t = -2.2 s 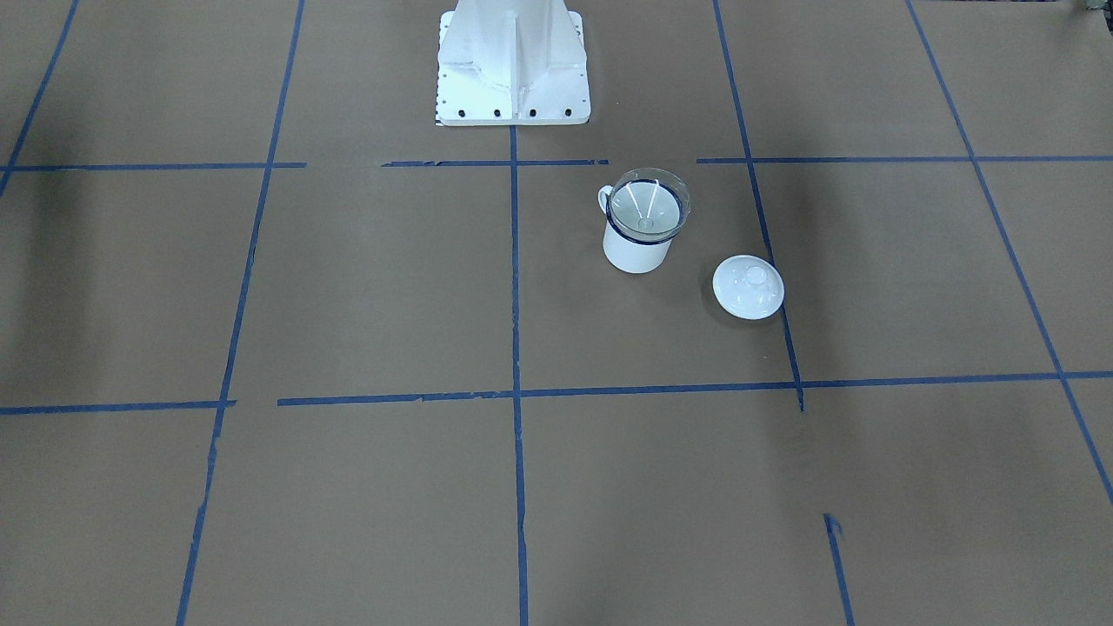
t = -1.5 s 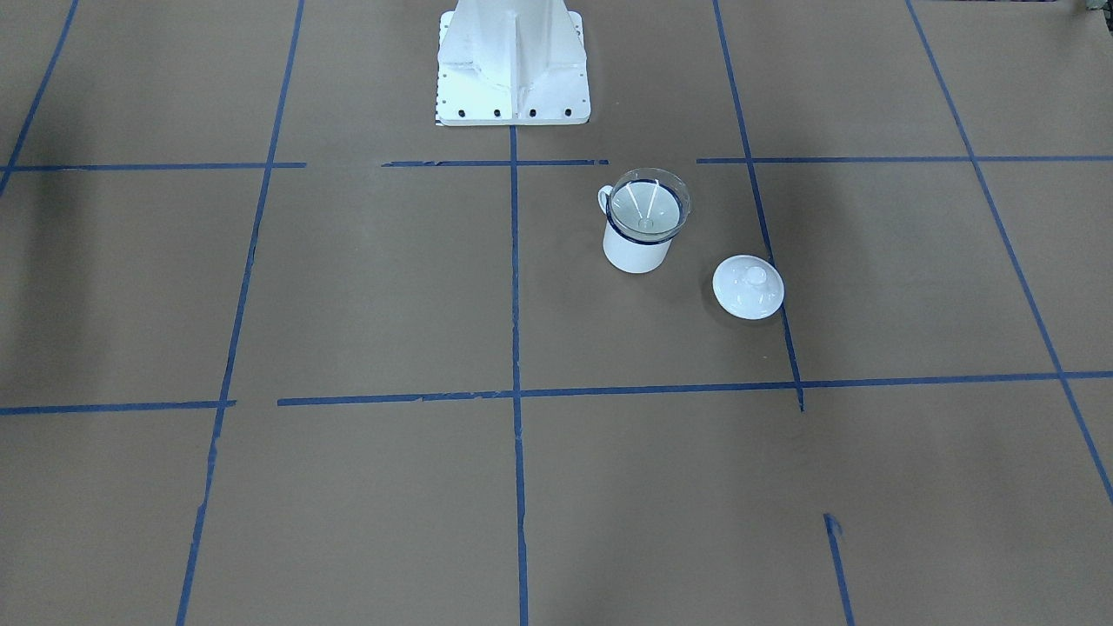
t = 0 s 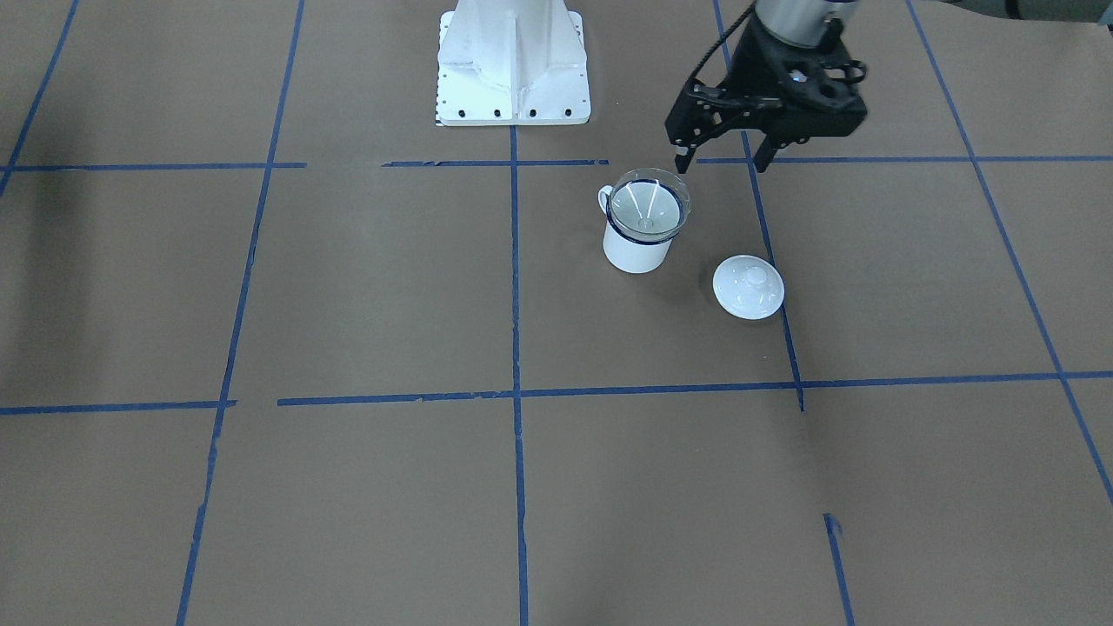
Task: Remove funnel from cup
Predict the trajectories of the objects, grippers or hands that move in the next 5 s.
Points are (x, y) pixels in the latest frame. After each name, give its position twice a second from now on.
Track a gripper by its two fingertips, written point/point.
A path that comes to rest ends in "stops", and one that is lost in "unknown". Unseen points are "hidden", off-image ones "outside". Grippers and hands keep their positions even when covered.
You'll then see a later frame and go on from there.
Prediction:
clear plastic funnel: (647, 209) (647, 209) (647, 209) (647, 209) (647, 209) (667, 206) (702, 202) (737, 197) (740, 262) (739, 335) (737, 408)
robot's left gripper: (753, 170)/(681, 170) (686, 189)/(617, 192) (655, 216)/(593, 220) (644, 208)/(584, 214) (633, 207)/(589, 213) (608, 198)/(605, 198) (624, 171)/(621, 171) (694, 186)/(691, 186) (742, 316)/(741, 317) (774, 405)/(774, 407) (749, 419)/(750, 421)

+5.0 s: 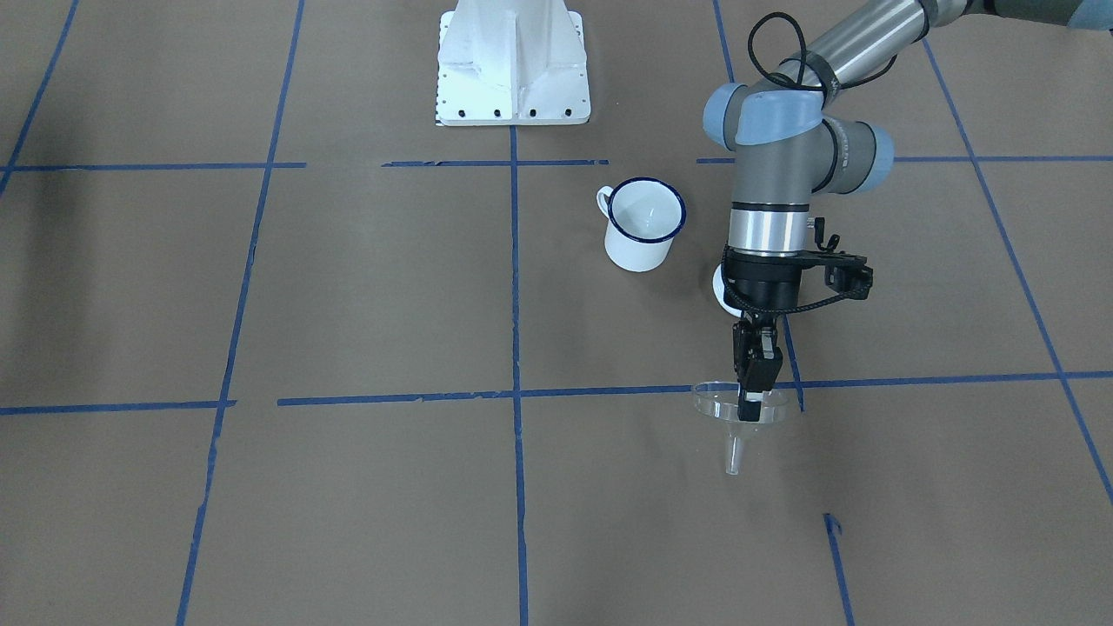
robot's left gripper: (748, 420)/(749, 421) (736, 424)/(737, 425) (740, 428)/(741, 430) (744, 423)/(748, 437) (746, 410)/(746, 435) (737, 378)/(720, 403) (770, 316)/(742, 335) (801, 281)/(757, 298) (803, 279)/(750, 295) (778, 275)/(725, 287) (771, 280)/(730, 290)

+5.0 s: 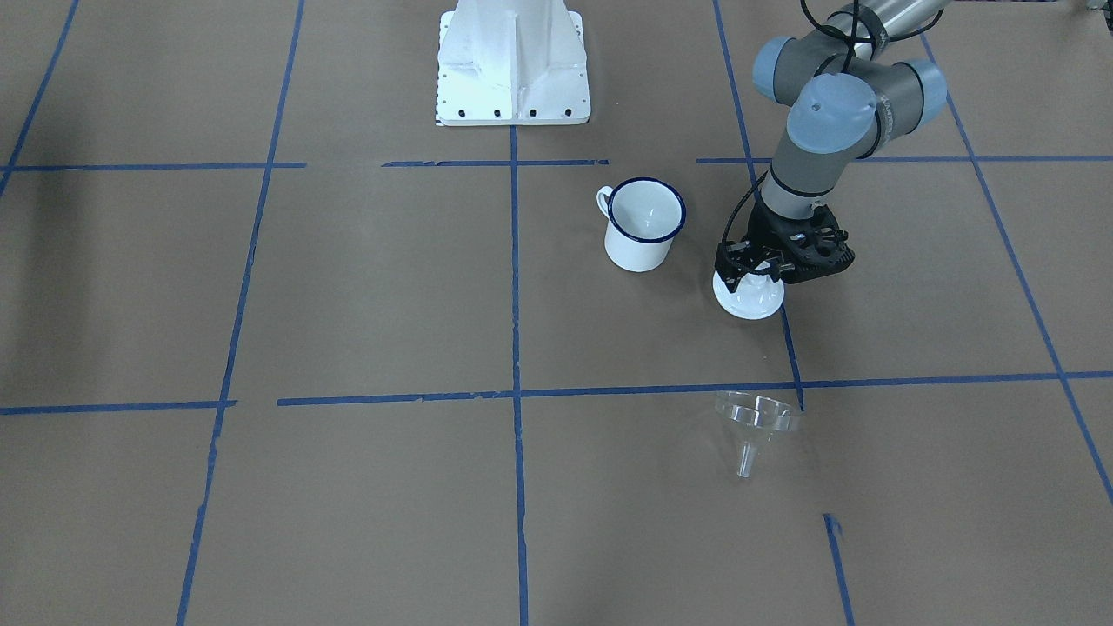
white round lid: (748, 287) (746, 288) (744, 289) (734, 259) (723, 228) (712, 196) (679, 198) (652, 200) stops
robot's left gripper: (771, 280)/(730, 290) (769, 281)/(735, 288) (766, 282)/(739, 287) (774, 270)/(753, 274) (807, 222)/(784, 228) (735, 183)/(713, 191) (678, 185)/(657, 194) (670, 188)/(649, 197) (670, 191)/(649, 200) (670, 191)/(643, 202) (683, 181)/(628, 203)

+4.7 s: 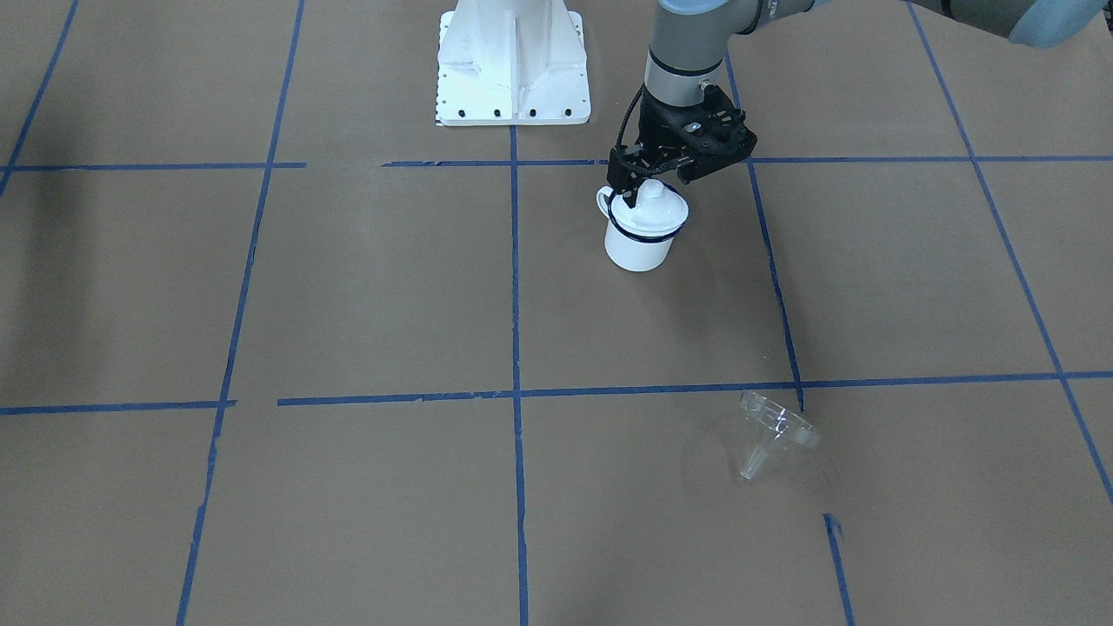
robot's left gripper: (679, 185)/(633, 204) (680, 182)/(625, 203) (664, 204)/(608, 222) (658, 224)/(602, 241) (657, 235)/(602, 252) (656, 235)/(601, 252) (655, 233)/(600, 250) (679, 238)/(619, 252) (804, 267)/(731, 270) (1013, 299)/(930, 294) outside

